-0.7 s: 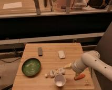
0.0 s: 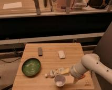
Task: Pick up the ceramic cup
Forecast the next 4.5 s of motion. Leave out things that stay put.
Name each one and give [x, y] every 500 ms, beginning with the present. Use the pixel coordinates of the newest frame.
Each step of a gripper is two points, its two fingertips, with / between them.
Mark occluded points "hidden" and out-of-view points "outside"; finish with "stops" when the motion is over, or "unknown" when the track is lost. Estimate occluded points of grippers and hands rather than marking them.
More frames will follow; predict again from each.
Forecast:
white ceramic cup: [60, 81] [60, 81] [60, 81] [60, 81] [60, 80] [60, 80] [59, 79] [59, 78] [60, 76] [60, 76]
robot's right gripper: [73, 84]/[60, 76] [71, 85]/[58, 79] [70, 83]/[56, 78] [70, 83]/[57, 79] [69, 83]/[57, 79] [65, 82]/[61, 80] [64, 81]/[63, 81] [64, 80]/[63, 80] [64, 79]/[63, 79] [65, 78]/[64, 78]

